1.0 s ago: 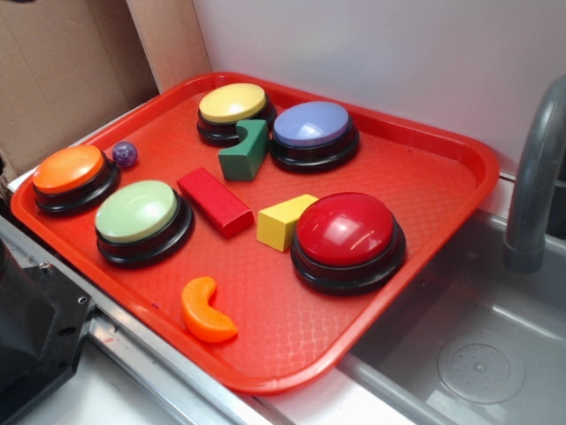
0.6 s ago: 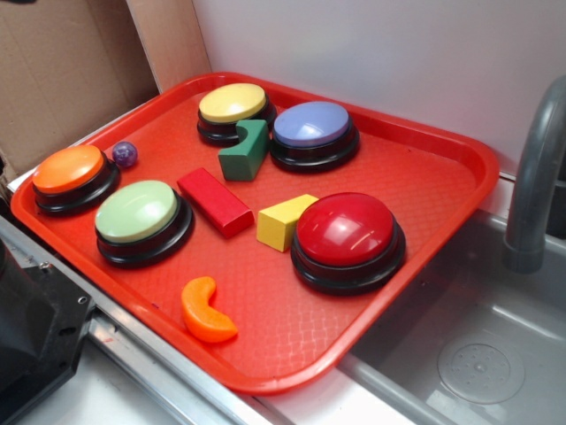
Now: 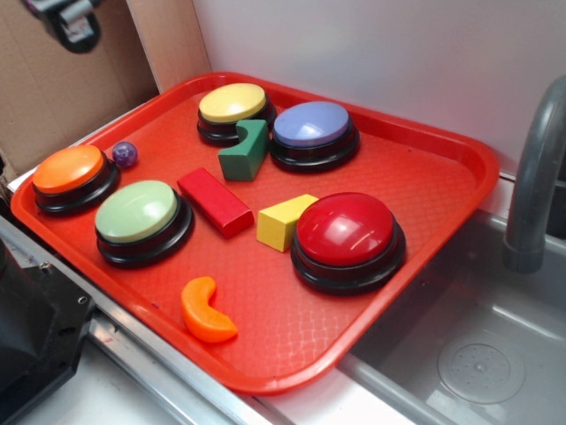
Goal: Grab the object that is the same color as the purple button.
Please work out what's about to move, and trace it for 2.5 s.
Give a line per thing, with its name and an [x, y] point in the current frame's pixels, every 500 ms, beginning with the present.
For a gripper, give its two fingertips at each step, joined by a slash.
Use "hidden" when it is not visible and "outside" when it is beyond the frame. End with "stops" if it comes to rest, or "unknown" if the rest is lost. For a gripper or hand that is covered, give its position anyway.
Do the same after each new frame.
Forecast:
robot's right gripper: [65, 23]/[94, 47] [99, 75]/[125, 103] [97, 116]/[131, 143] [102, 146]/[135, 171] [108, 149]/[137, 170] [109, 154]/[131, 169]

